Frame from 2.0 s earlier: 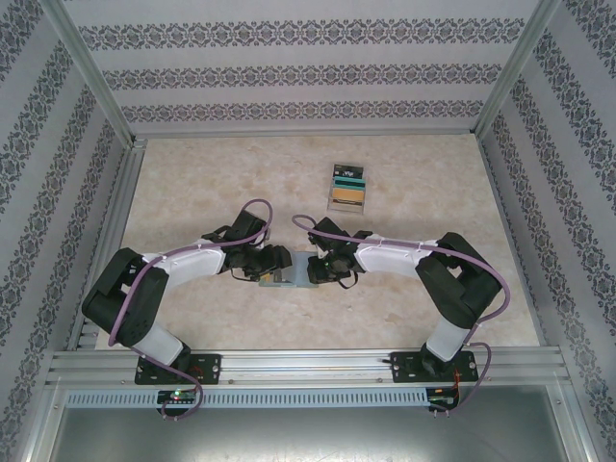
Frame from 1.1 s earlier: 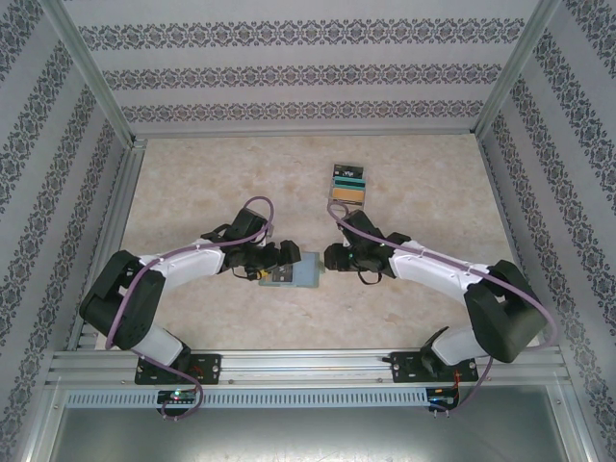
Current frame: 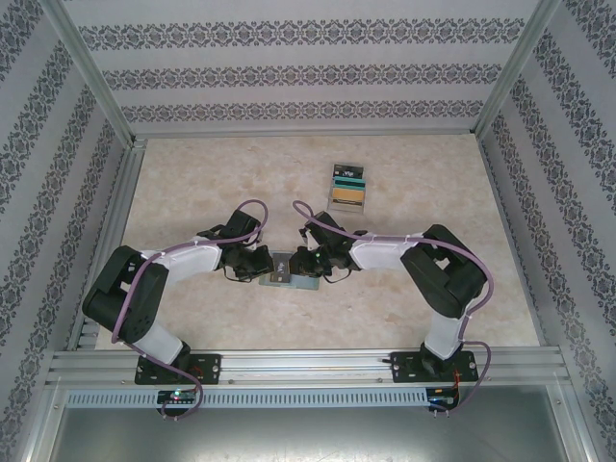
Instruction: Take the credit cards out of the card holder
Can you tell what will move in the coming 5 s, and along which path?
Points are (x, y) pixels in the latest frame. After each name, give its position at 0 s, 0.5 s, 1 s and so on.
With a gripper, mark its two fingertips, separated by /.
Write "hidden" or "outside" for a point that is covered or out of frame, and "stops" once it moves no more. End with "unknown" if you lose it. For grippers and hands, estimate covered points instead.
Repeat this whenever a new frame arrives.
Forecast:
black VIP card: (280, 268) (280, 268) (282, 266) (285, 265) (298, 264) (313, 248) (325, 216) hidden hidden hidden hidden
robot's left gripper: (269, 271)/(271, 271) (270, 271)/(272, 271) (270, 270)/(270, 270) (271, 270)/(271, 270) (271, 270)/(271, 270) (269, 270)/(269, 269) (249, 252)/(279, 242) (236, 246)/(267, 238) stops
robot's right gripper: (291, 271)/(296, 272) (291, 271)/(291, 271) (296, 270)/(297, 270) (292, 268)/(292, 268) (308, 267)/(309, 267) (325, 259)/(325, 259) (335, 211)/(336, 210) (344, 187)/(344, 187) (349, 176)/(349, 176) stops

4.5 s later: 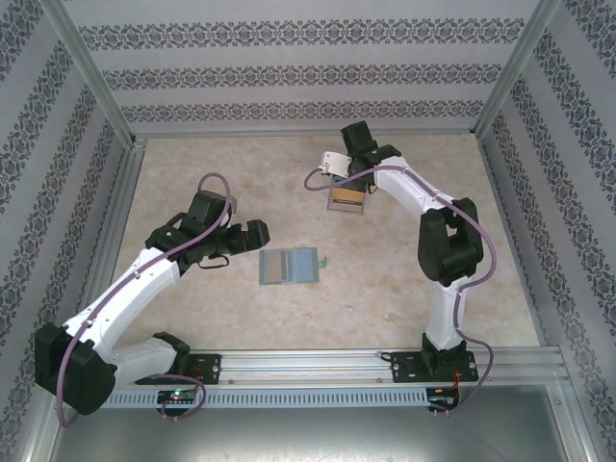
robot's left gripper: (233, 243)/(264, 236) (232, 244)/(264, 236) (232, 244)/(263, 236) (232, 244)/(263, 236) (240, 250)/(268, 241) (256, 262)/(267, 256) (263, 263)/(273, 258) (265, 267)/(275, 262) (265, 268)/(275, 264) (271, 266)/(284, 260) (270, 266)/(294, 252)
robot's right gripper: (352, 174)/(352, 174) (353, 174)/(353, 173) (352, 173)/(353, 171) (356, 169)/(358, 162) (352, 160)/(358, 155) (323, 242)/(328, 240) (319, 272)/(322, 271) (314, 270)/(316, 269) (313, 270)/(316, 270) (311, 271)/(314, 270) (307, 271)/(315, 270)

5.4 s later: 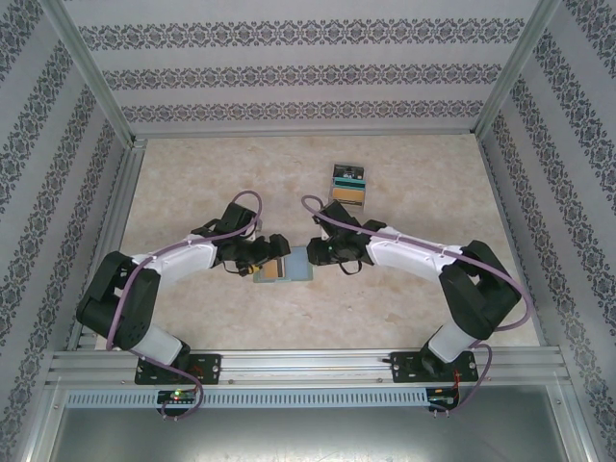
robot's left gripper: (262, 266)/(287, 254) (262, 262)/(266, 261) (261, 267)/(264, 266) stops
robot's right gripper: (312, 256)/(320, 255) (290, 259)/(295, 259) (283, 264)/(286, 265) (280, 264)/(284, 265) (286, 262)/(289, 263) (284, 264)/(287, 265) (285, 265)/(285, 265) (287, 265)/(288, 265) (284, 264)/(284, 264) (294, 262)/(296, 263) (285, 263)/(289, 265)

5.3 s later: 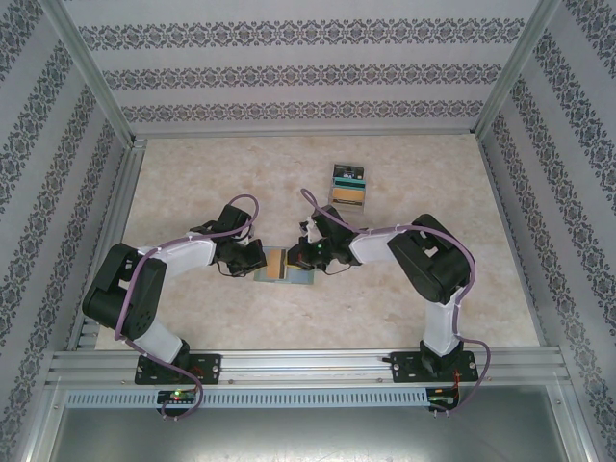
gold card with black stripe: (276, 264) (303, 258) (322, 237) (338, 201) (340, 191) hidden hidden hidden hidden hidden (356, 192)
robot's left gripper: (264, 266)/(264, 266) (264, 266)/(264, 266) (259, 266)/(266, 264) (248, 245)/(275, 234) (238, 245)/(267, 233) (232, 248)/(262, 236) (229, 250)/(259, 238) (228, 252)/(258, 239) (227, 252)/(257, 239) (227, 254)/(257, 242) (233, 260)/(257, 249)
robot's right gripper: (287, 263)/(287, 263) (311, 260)/(312, 260) (328, 232)/(328, 232) (346, 196)/(346, 195) (351, 187)/(352, 186) (349, 192)/(349, 191) (349, 196)/(349, 195) (349, 198)/(350, 195) (356, 190)/(357, 187) (358, 187)/(361, 182) (353, 178)/(356, 176)

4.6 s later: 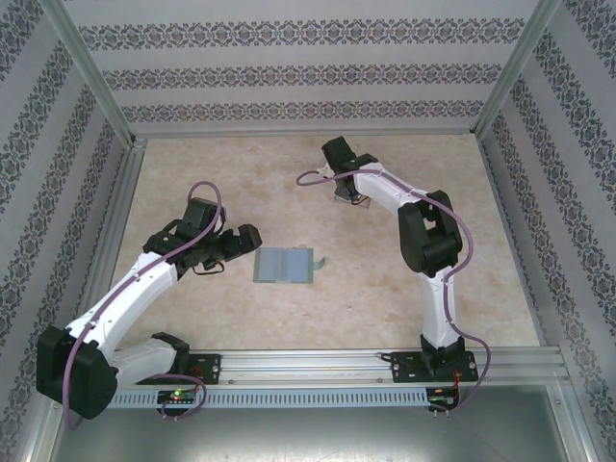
robot's left gripper: (227, 254)/(256, 242) (237, 261)/(257, 252) (253, 266)/(262, 261) (255, 269)/(265, 264) (256, 274)/(266, 269) (259, 272)/(277, 264) (263, 269)/(280, 260) (262, 269)/(285, 257) (259, 267)/(284, 254) (254, 265)/(280, 254) (259, 264)/(263, 262)
robot's right gripper: (358, 187)/(361, 181) (348, 183)/(352, 182) (317, 262)/(321, 261) (310, 271)/(314, 270) (307, 271)/(311, 271) (307, 271)/(311, 271) (307, 271)/(311, 271) (306, 271)/(311, 271) (306, 271)/(311, 271) (306, 270)/(312, 270) (294, 255)/(298, 255)

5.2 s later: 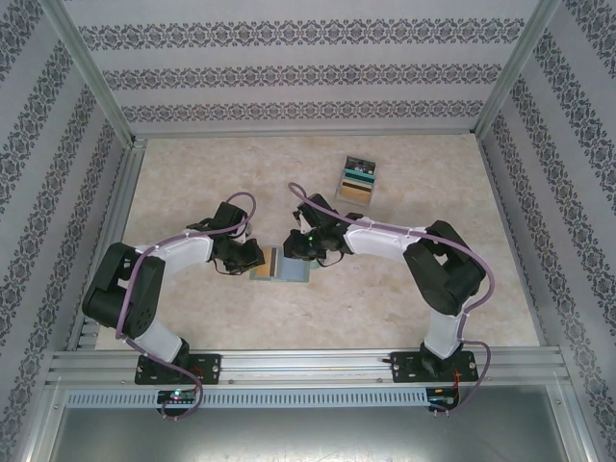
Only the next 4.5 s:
robot's right gripper: (286, 254)/(290, 255) (278, 260)/(282, 261) (277, 263)/(280, 264) stops

